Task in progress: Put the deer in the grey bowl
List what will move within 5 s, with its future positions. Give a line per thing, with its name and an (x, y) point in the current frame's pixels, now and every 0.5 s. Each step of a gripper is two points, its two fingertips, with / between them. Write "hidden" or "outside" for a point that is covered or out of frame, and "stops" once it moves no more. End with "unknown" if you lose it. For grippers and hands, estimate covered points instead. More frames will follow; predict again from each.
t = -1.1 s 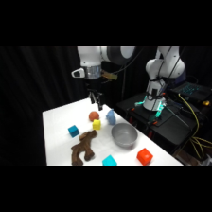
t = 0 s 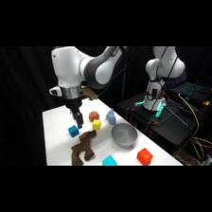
brown plush deer: (83, 147) (83, 147) (84, 147) (87, 146) (89, 138) (91, 127) (93, 116) (109, 117) (116, 126) (120, 129) (122, 130)
gripper: (75, 118)/(80, 128) (72, 134)/(75, 145) (74, 140)/(77, 152) (86, 140)/(89, 149) (90, 141)/(91, 143) (85, 124)/(86, 126) (93, 112)/(94, 114) (111, 114)/(113, 116) (118, 120)/(119, 122) (123, 124)/(124, 126) (122, 123)/(126, 128)

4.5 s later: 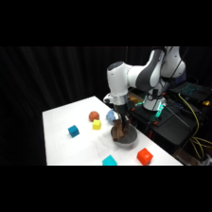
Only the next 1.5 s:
brown plush deer: (120, 129) (122, 130) (124, 130) (126, 131)
gripper: (123, 124)/(124, 126) (121, 123)/(126, 129) (115, 115)/(121, 122) (104, 93)/(107, 99)

